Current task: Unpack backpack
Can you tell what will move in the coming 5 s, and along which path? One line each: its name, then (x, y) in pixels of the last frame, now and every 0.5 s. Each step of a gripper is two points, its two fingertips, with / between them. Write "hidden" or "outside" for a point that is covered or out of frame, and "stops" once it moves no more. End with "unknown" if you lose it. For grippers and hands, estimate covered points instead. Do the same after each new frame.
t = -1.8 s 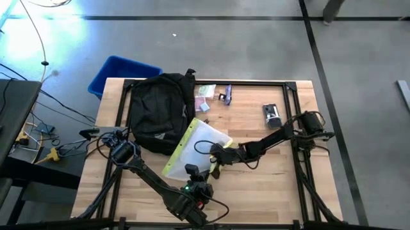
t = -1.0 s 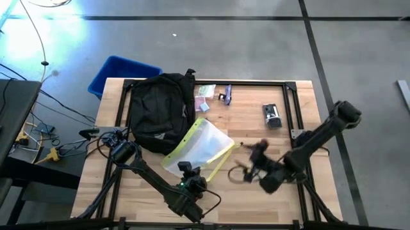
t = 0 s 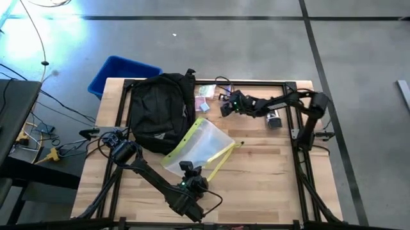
long purple stationery item: (228, 95) (229, 102) (232, 134) (223, 164) (206, 143) (203, 141) (202, 140) (199, 140) (203, 138) stops
robot's right gripper: (223, 105)/(232, 102) (228, 103)/(229, 103) (241, 139)/(241, 139) (235, 179)/(235, 179) (212, 149)/(212, 149) (208, 147)/(210, 142) (212, 146)/(215, 141) (202, 153)/(203, 149) (222, 172)/(220, 167) (231, 128)/(232, 125) (221, 104)/(222, 102)

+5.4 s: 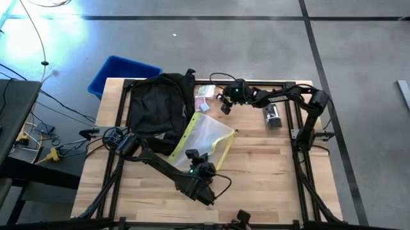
clear zipper pouch with yellow-green trim: (201, 142) (201, 142) (201, 142) (201, 142) (201, 142) (201, 143) (197, 146) (197, 150) (198, 149) (199, 148) (201, 147)
small black and white item: (220, 97) (220, 97) (220, 97) hidden hidden hidden hidden hidden hidden hidden (207, 139)
robot's left gripper: (207, 154)/(207, 154) (208, 159)/(208, 159) (208, 159)/(208, 159) (208, 160)/(208, 160) (208, 162)/(208, 162) (210, 164)/(210, 164) (211, 167)/(211, 167) stops
robot's right gripper: (219, 99)/(221, 96) (215, 98)/(221, 90) (215, 99)/(219, 92) (219, 98)/(221, 94) (232, 115)/(233, 111) (229, 159)/(229, 154) (205, 150)/(206, 146) (196, 141)/(198, 131) (208, 150)/(208, 136) (233, 162)/(230, 148) (232, 121)/(236, 110)

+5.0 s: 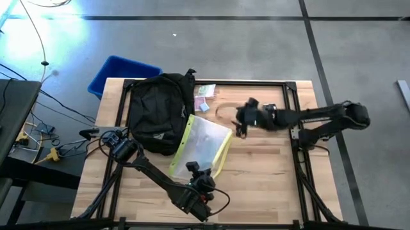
small light blue block: (204, 107) (204, 107) (204, 107) (204, 107) (205, 106) (210, 102) (241, 145) (221, 160) hidden hidden hidden
robot's right gripper: (232, 121)/(236, 110) (211, 109)/(215, 100) (198, 109)/(203, 100) (200, 110)/(204, 101) (203, 110)/(206, 103) (211, 105)/(213, 99) (240, 148)/(240, 141) (225, 163)/(224, 155) (202, 161)/(201, 152) (209, 163)/(207, 148) (237, 164)/(236, 149)

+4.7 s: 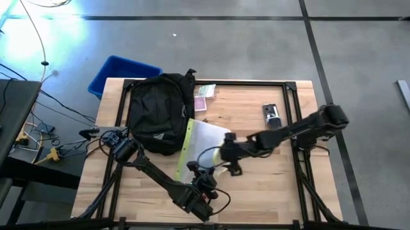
flat pink plastic case: (200, 103) (200, 103) (200, 103) (200, 103) (201, 104) (220, 117) (244, 134) (251, 139) (251, 139) (250, 139) hidden
robot's left gripper: (214, 166)/(214, 166) (204, 165)/(204, 165) (198, 157)/(198, 157) (196, 163)/(196, 163) (196, 162)/(196, 162) (196, 161)/(196, 161) (200, 161)/(200, 161) (204, 168)/(204, 168) (204, 170)/(204, 170) stops
robot's right gripper: (222, 166)/(219, 151) (233, 135)/(237, 121) (215, 114)/(218, 102) (203, 111)/(205, 104) (204, 109)/(204, 108) (226, 118)/(226, 118) (245, 126)/(245, 126) (249, 138)/(253, 130) (246, 142)/(254, 131) (248, 144)/(252, 134) (237, 175)/(239, 163)

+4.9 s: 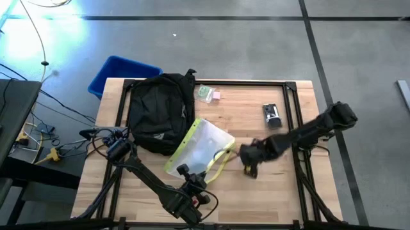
robot's right gripper: (245, 166)/(248, 155) (213, 175)/(213, 164) (200, 178)/(199, 162) (212, 176)/(211, 162) (228, 172)/(229, 161) (206, 174)/(207, 167) (207, 175)/(207, 170) (222, 174)/(222, 169) (219, 178)/(219, 173) (198, 178)/(198, 172) (200, 176)/(200, 170)

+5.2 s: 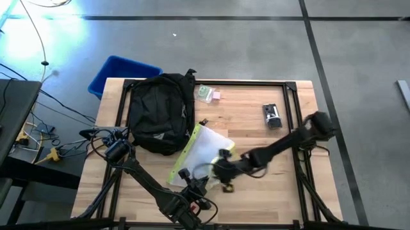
small pink block: (216, 96) (216, 96) (216, 96) (216, 96) (215, 95) (215, 96) (215, 96) hidden hidden hidden (238, 132)
robot's right gripper: (213, 177)/(212, 172) (237, 154)/(238, 148) (220, 106)/(222, 101) (214, 98)/(219, 90) (209, 98)/(218, 90) (217, 103)/(226, 94) (218, 102)/(223, 93) (219, 95)/(220, 93) (231, 112)/(231, 112) (248, 126)/(249, 123) (240, 136)/(244, 126)

